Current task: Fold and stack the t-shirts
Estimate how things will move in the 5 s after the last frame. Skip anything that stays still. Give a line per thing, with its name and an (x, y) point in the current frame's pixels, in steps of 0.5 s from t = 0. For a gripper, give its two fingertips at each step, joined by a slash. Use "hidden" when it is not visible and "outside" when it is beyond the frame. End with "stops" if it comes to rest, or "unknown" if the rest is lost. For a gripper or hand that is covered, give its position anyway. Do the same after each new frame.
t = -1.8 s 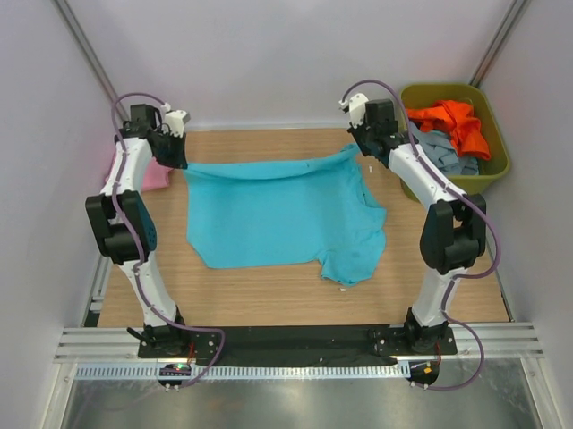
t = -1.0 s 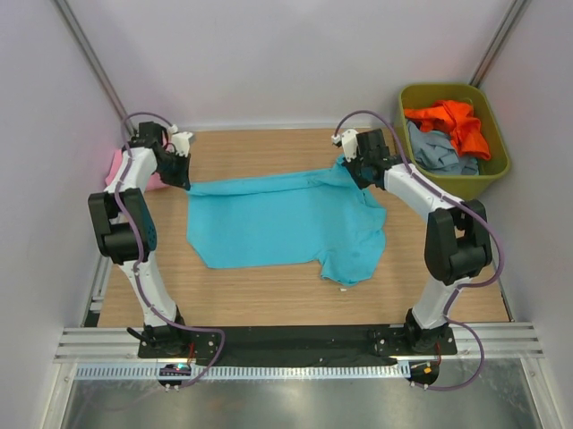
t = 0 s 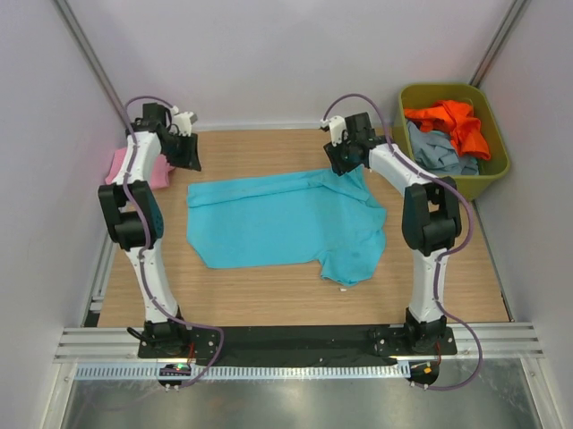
robot's left gripper: (194, 168)/(201, 169) (216, 181)/(221, 181) (217, 185)/(221, 185) (217, 187)/(221, 187) (217, 184)/(220, 185) (214, 180)/(218, 180) (214, 186)/(217, 187) (214, 190)/(218, 190) stops
robot's right gripper: (334, 171)/(341, 166) (325, 176)/(333, 171) (323, 178)/(330, 173) (326, 175)/(326, 175) (310, 192)/(315, 188) (337, 183)/(343, 180) (339, 171)/(348, 167) (336, 171)/(345, 167) (333, 181)/(340, 178) (341, 180)/(341, 180) (365, 177)/(365, 177)

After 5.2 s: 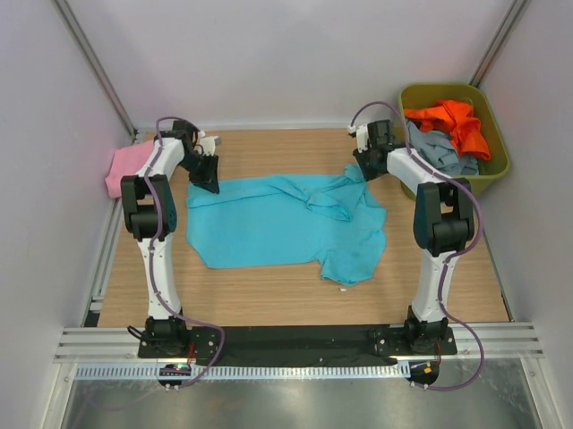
robot's left gripper: (216, 192)/(219, 192) (215, 192)/(218, 192) (219, 203)/(221, 203) (217, 208)/(219, 207) (217, 206)/(219, 206) (216, 210)/(218, 210) (215, 211)/(216, 210) (215, 211)/(216, 211) (212, 210)/(214, 210) (203, 208)/(205, 208) (207, 201)/(209, 201)
robot's right gripper: (366, 178)/(370, 176) (362, 175)/(366, 173) (345, 174)/(350, 172) (342, 175)/(348, 173) (336, 200)/(344, 194) (345, 211)/(353, 204) (351, 219)/(352, 219) (360, 223)/(360, 223) (372, 230)/(372, 230) (381, 233)/(382, 232) (371, 188)/(384, 181)

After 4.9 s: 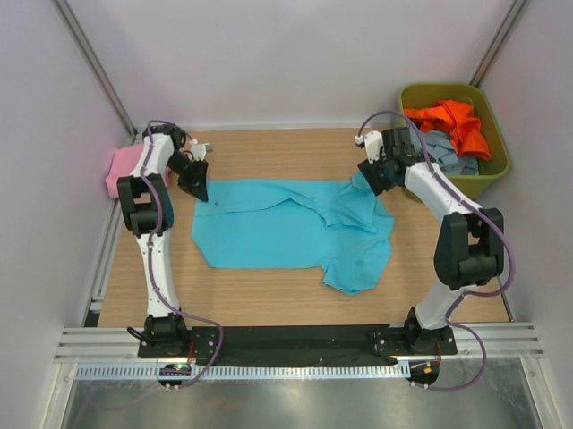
robot's left gripper: (206, 200)/(208, 200) (213, 212)/(214, 212) (216, 212)/(217, 211) (217, 215)/(219, 214) (217, 214)/(218, 214) (217, 215)/(219, 215) (217, 218)/(219, 218) (217, 216)/(219, 216) (217, 216)/(218, 216) (216, 213)/(217, 213) (214, 212)/(216, 212)
robot's right gripper: (373, 191)/(386, 182) (366, 197)/(378, 191) (360, 173)/(372, 168) (363, 190)/(371, 187) (368, 203)/(376, 200) (369, 219)/(375, 217) (370, 223)/(376, 220) (373, 223)/(379, 221) (378, 222)/(378, 222) (383, 229)/(383, 229) (379, 230)/(395, 223)

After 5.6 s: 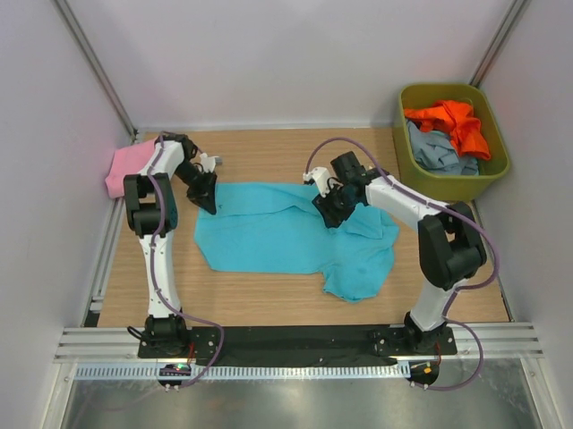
robot's left gripper: (215, 213)/(216, 213) (215, 212)/(216, 212) (216, 212)/(217, 212) (217, 212)/(218, 211) (218, 211)/(219, 211) (217, 210)/(219, 210) (216, 195)/(217, 195) (217, 202)/(218, 202) stops
robot's right gripper: (328, 225)/(335, 217) (328, 223)/(333, 217) (326, 226)/(331, 220) (330, 229)/(332, 227) (330, 232)/(330, 232) (327, 235)/(332, 229) (353, 177)/(360, 173) (356, 176)/(364, 172) (366, 188)/(370, 186) (371, 184)/(371, 184) (381, 180)/(381, 180)

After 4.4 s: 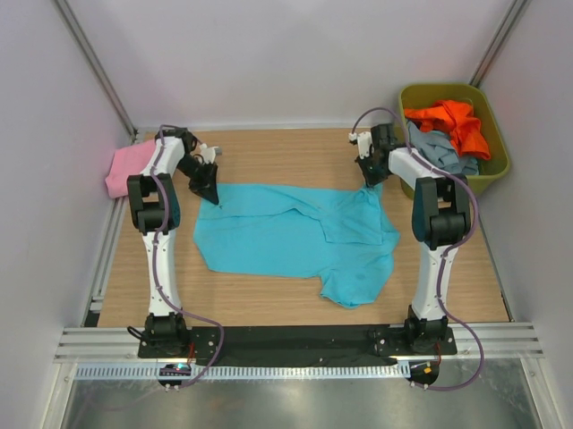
turquoise t-shirt: (300, 236) (302, 236) (297, 223) stops
robot's left gripper: (218, 203)/(219, 203) (217, 203)/(219, 203) (211, 201)/(211, 201) (203, 194)/(205, 194) (207, 191)/(208, 190) (208, 191)/(209, 191) (209, 193)/(210, 193) (209, 193)/(210, 193) (209, 194)/(210, 194) (210, 196)/(211, 196) (210, 190)/(211, 190)
robot's right gripper: (369, 185)/(369, 185) (381, 181)/(381, 181) (383, 161)/(383, 161) (379, 158)/(389, 154) (371, 172)/(380, 171) (366, 213)/(372, 213) (368, 216)/(374, 216) (367, 217)/(375, 217) (372, 217)/(372, 217) (377, 219)/(377, 219) (375, 208)/(388, 208)

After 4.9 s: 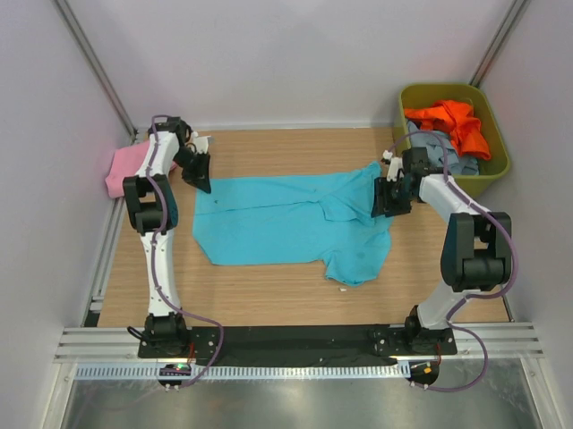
turquoise t-shirt: (297, 222) (297, 222) (297, 222) (297, 221) (296, 220) (292, 205) (291, 198) stops
robot's left gripper: (210, 192)/(211, 192) (213, 193)/(214, 193) (213, 192)/(214, 192) (211, 188)/(212, 188) (208, 183)/(209, 183) (206, 167)/(211, 167) (200, 154)/(214, 155) (198, 207)/(211, 209) (196, 216)/(208, 218) (202, 220)/(213, 219) (205, 221)/(215, 219)
robot's right gripper: (373, 215)/(386, 215) (373, 185)/(383, 185) (372, 163)/(381, 163) (353, 174)/(361, 174) (356, 176)/(364, 176) (352, 162)/(361, 161) (354, 146)/(368, 142) (355, 227)/(365, 217) (354, 233)/(364, 221) (351, 221)/(360, 208) (353, 217)/(363, 204)

